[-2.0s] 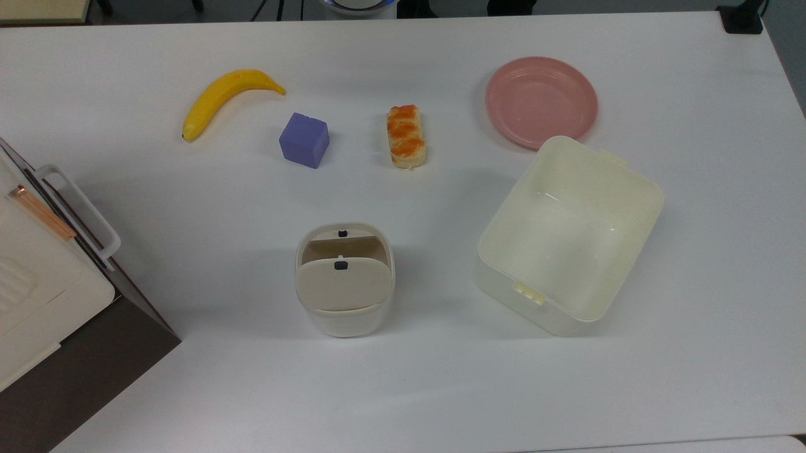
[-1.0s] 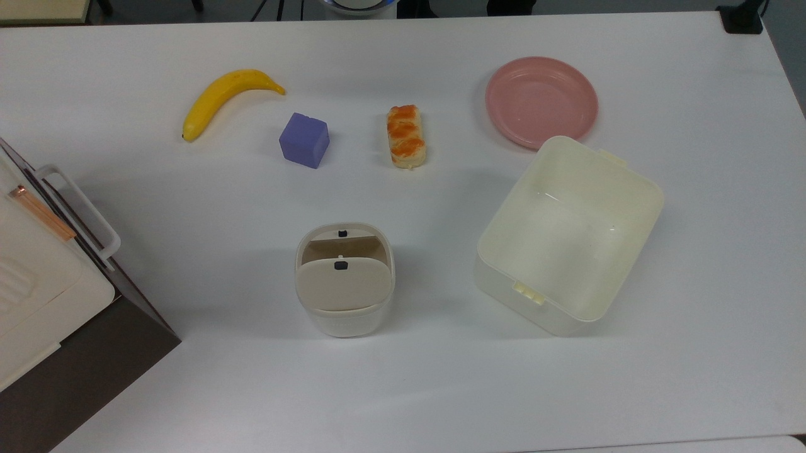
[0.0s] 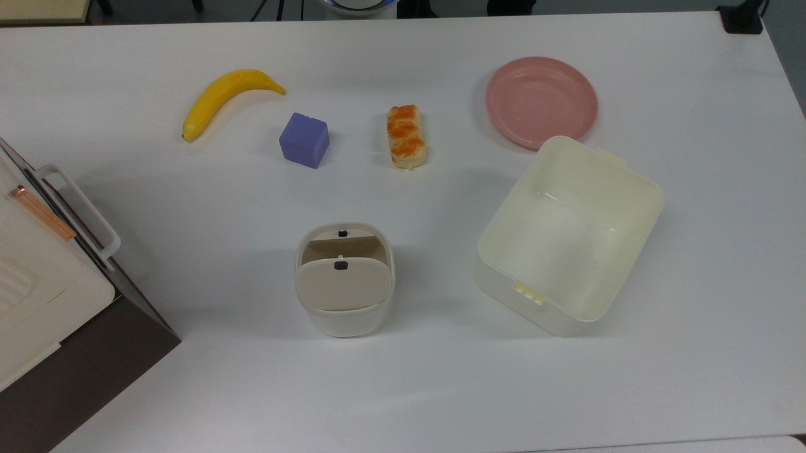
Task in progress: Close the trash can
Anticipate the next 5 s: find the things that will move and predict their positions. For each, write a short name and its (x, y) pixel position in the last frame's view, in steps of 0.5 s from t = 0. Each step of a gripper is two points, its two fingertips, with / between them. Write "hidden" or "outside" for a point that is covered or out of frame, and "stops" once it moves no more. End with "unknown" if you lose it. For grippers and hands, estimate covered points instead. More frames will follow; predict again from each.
gripper: outside outside outside outside (256, 36)/(257, 36) (278, 123)/(279, 123) (302, 211)/(302, 211) (343, 265)/(344, 265) (360, 279)/(361, 279) (349, 280)/(350, 280) (336, 270)/(337, 271)

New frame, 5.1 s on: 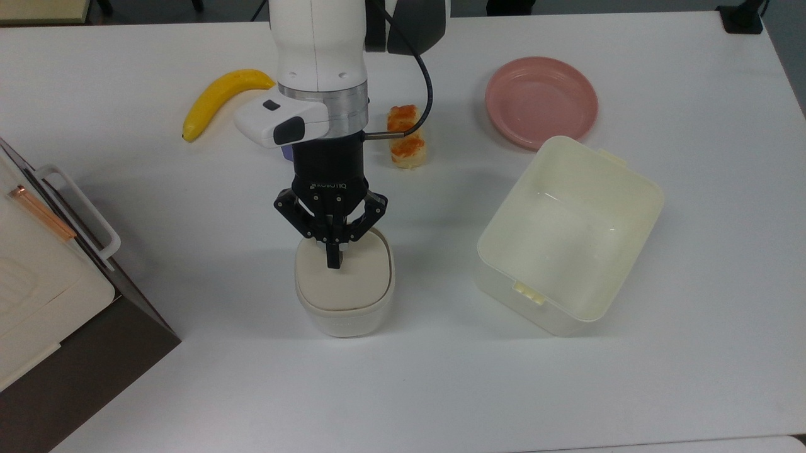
gripper: (335, 267)/(336, 267) (332, 256)/(333, 256) (330, 248)/(331, 248) (320, 217)/(321, 217) (323, 206)/(323, 206) (332, 212)/(333, 212) (335, 247)/(336, 247) (345, 267)/(346, 267) (340, 262)/(341, 262) (364, 267)/(364, 267) (351, 272)/(352, 272)

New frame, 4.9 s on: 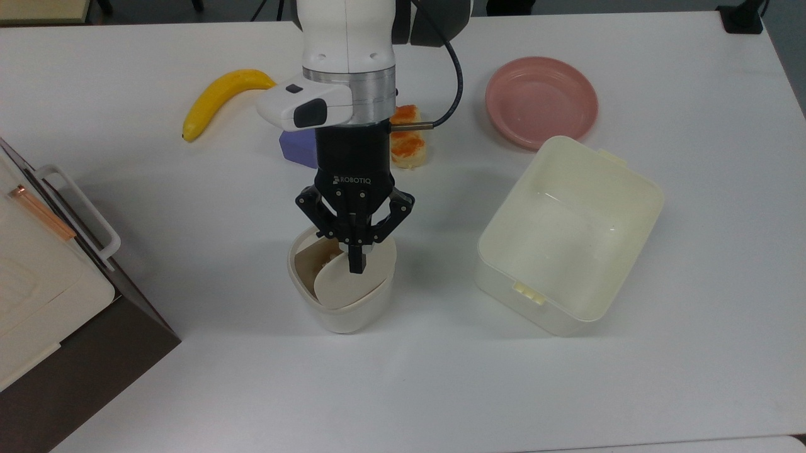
gripper: (359, 271)/(359, 272) (326, 272)/(326, 272) (314, 263)/(315, 263) (318, 254)/(318, 254) (322, 249)/(323, 249) (324, 247)/(325, 247) (324, 247)/(324, 247) (322, 245)/(323, 245) (323, 244)/(323, 244) (326, 243)/(326, 244) (319, 227)/(319, 227)

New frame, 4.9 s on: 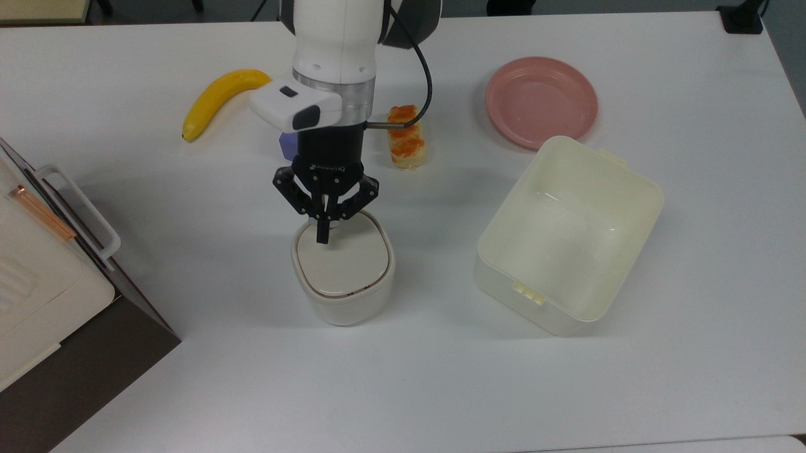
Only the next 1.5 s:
gripper: (324, 242)/(324, 242) (296, 89)/(297, 89) outside outside

